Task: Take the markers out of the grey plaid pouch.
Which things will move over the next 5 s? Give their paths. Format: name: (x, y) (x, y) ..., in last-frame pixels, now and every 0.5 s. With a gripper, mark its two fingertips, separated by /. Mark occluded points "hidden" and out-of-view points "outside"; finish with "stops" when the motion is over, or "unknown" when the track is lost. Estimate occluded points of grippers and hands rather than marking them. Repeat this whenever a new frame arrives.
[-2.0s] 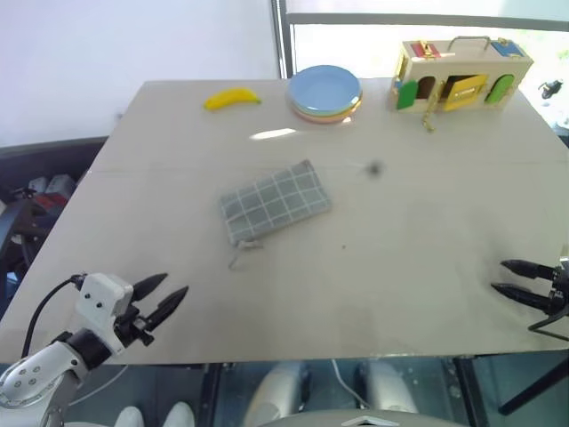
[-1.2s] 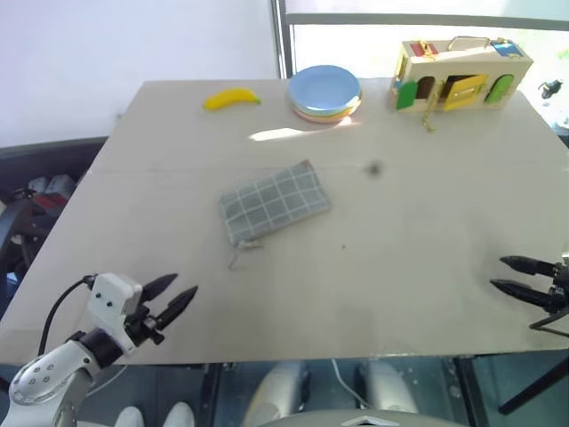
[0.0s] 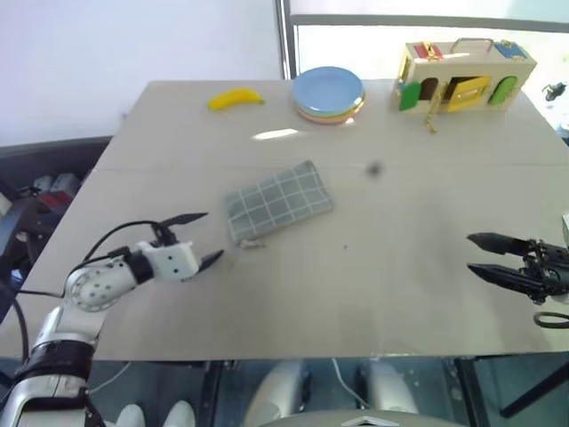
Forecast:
grey plaid pouch: (279, 202) (289, 195) (298, 183) (326, 180) (355, 177) (366, 176) (366, 176) (369, 179) (371, 178) (369, 183) (370, 184)
left gripper: (208, 213)/(224, 251) (246, 195)/(255, 231) (265, 203)/(263, 208) (289, 199)/(290, 203) (314, 195)/(317, 199) (325, 193)/(328, 197) (325, 193)/(328, 197) (321, 184)/(325, 188) (318, 180)/(322, 183) (318, 182)/(322, 186) (321, 184)/(325, 187)
right gripper: (467, 237)/(467, 266) (460, 229)/(458, 259) (462, 230)/(460, 260) (415, 213)/(404, 237) (368, 196)/(349, 215) (351, 189)/(333, 203) (352, 187)/(344, 193) (405, 152)/(401, 154) (447, 144)/(433, 148) (425, 149)/(403, 155) (401, 172)/(394, 176)

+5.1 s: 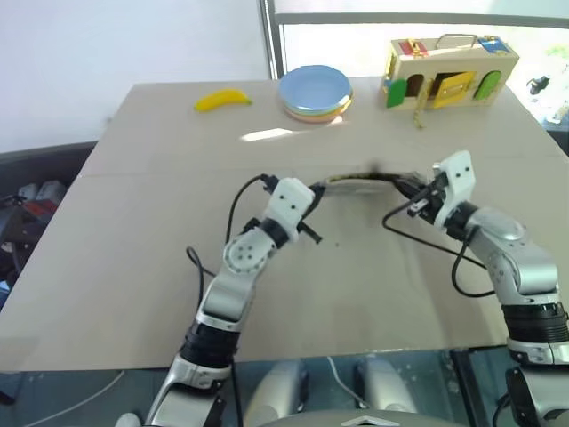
grey plaid pouch: (370, 184) (384, 185) (396, 185) (393, 213) (396, 224) (396, 222) (396, 216) (393, 218) (390, 220) (388, 222) (391, 213)
left gripper: (322, 184)/(325, 188) (344, 193)/(347, 196) (366, 200)/(369, 204) (360, 211)/(363, 215) (353, 228)/(354, 232) (352, 228)/(354, 232) (354, 219)/(356, 222) (349, 219)/(351, 223) stops
right gripper: (396, 177)/(392, 181) (387, 179)/(384, 185) (378, 181)/(375, 189) (380, 207)/(380, 221) (377, 220)/(379, 236) (375, 217)/(378, 233) (378, 212)/(380, 224) (373, 215)/(375, 225) (369, 217)/(372, 227) (367, 218)/(370, 228) (371, 216)/(372, 222)

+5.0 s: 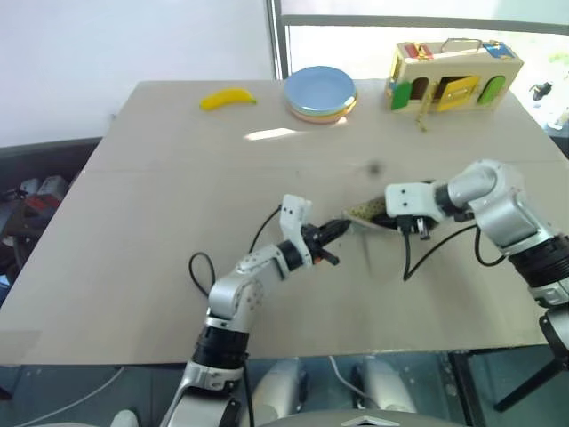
grey plaid pouch: (391, 213) (391, 189) (380, 183) (384, 192) (388, 202) (375, 200) (371, 196) (370, 193) (373, 191) (380, 196) (384, 214)
black marker with red cap: hidden hidden hidden hidden (467, 163) (489, 174) (501, 234) (501, 245) (495, 251) (493, 252) hidden
left gripper: (349, 220)/(350, 223) (349, 189)/(351, 192) (346, 165)/(349, 168) (340, 179)/(343, 182) (333, 198)/(335, 201) (317, 205)/(320, 209) (315, 204)/(317, 208) (317, 203)/(320, 207) (325, 203)/(328, 207) (336, 211)/(338, 214) (340, 223)/(342, 227)
right gripper: (371, 216)/(372, 222) (378, 189)/(378, 193) (365, 192)/(365, 197) (398, 187)/(397, 193) (435, 179)/(434, 185) (477, 184)/(475, 191) (495, 230)/(493, 238) (462, 211)/(459, 216) (401, 183)/(399, 189) (374, 190)/(374, 198) (372, 209)/(374, 220)

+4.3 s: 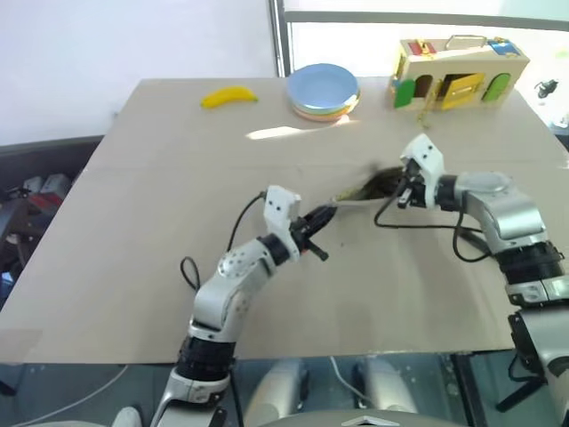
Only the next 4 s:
grey plaid pouch: (378, 189) (382, 206) (386, 224) (387, 229) (385, 226) (373, 212) (334, 193) (279, 175) (251, 172)
light green marker: hidden hidden hidden hidden (393, 234) (382, 210) (436, 170) (458, 188) (463, 194)
left gripper: (334, 206)/(336, 209) (338, 218)/(340, 222) (342, 231)/(344, 235) (345, 236)/(347, 240) (341, 233)/(343, 236) (329, 219)/(331, 222) (283, 218)/(285, 222) (243, 199)/(246, 202) (205, 177)/(209, 181)
right gripper: (375, 182)/(374, 189) (373, 202)/(374, 211) (371, 221)/(374, 234) (370, 229)/(373, 242) (374, 229)/(376, 238) (380, 202)/(380, 217) (440, 163)/(429, 176) (454, 184)/(449, 195) (457, 192)/(446, 211)

